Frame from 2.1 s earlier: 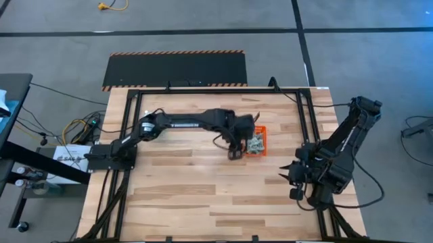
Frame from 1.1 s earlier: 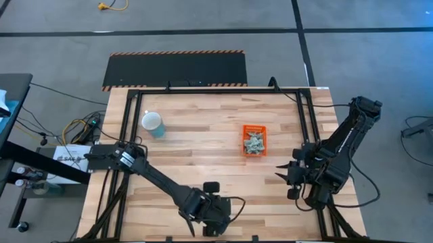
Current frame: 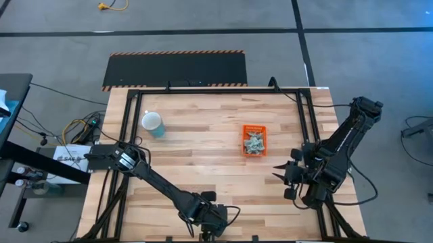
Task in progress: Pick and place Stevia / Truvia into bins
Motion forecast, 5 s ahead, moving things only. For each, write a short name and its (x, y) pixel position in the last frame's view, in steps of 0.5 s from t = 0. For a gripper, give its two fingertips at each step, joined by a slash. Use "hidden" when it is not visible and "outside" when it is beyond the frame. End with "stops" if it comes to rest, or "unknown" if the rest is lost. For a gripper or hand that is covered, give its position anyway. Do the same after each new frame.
robot's left gripper: (215, 218)/(215, 224) (213, 223)/(213, 229) (217, 222)/(214, 228) (220, 227)/(216, 231) (219, 233)/(217, 235) (223, 227)/(223, 228) (227, 213)/(227, 213) (233, 200)/(233, 200) (243, 175)/(243, 175) (248, 166)/(248, 166) (251, 179)/(251, 179)
robot's right gripper: (273, 173)/(274, 168) (273, 173)/(274, 169) (273, 174)/(274, 169) (273, 174)/(273, 169) (273, 173)/(273, 168) (273, 174)/(273, 169) (273, 175)/(273, 170) (273, 175)/(273, 170) (273, 174)/(273, 169) (273, 174)/(273, 169) (281, 175)/(281, 174)

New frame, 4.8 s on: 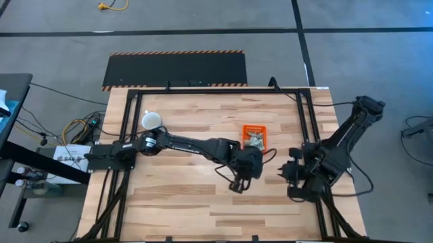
robot's left gripper: (254, 176)/(254, 176) (253, 182)/(253, 182) (259, 181)/(259, 181) (268, 181)/(268, 181) (270, 180)/(270, 180) (267, 150)/(267, 150) (247, 111)/(247, 111) (216, 87)/(216, 87) (171, 81)/(171, 81) (147, 94)/(147, 94) (149, 128)/(149, 128)
robot's right gripper: (278, 174)/(278, 170) (276, 184)/(276, 183) (274, 177)/(274, 177) (272, 171)/(272, 171) (270, 171)/(270, 171) (273, 150)/(273, 150) (280, 140)/(280, 140) (294, 135)/(294, 135) stops

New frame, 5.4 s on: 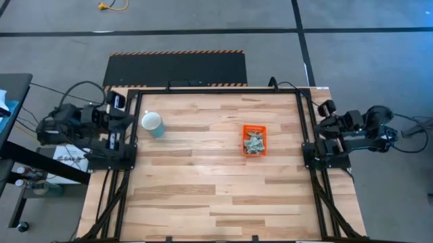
robot's left gripper: (137, 116)/(137, 116) (128, 116)/(128, 116) (148, 131)/(148, 131) (156, 136)/(156, 136) (168, 144)/(168, 144) stops
robot's right gripper: (312, 128)/(312, 128) (321, 125)/(321, 125) (294, 135)/(294, 135) (285, 142)/(285, 142) (273, 151)/(273, 151) stops

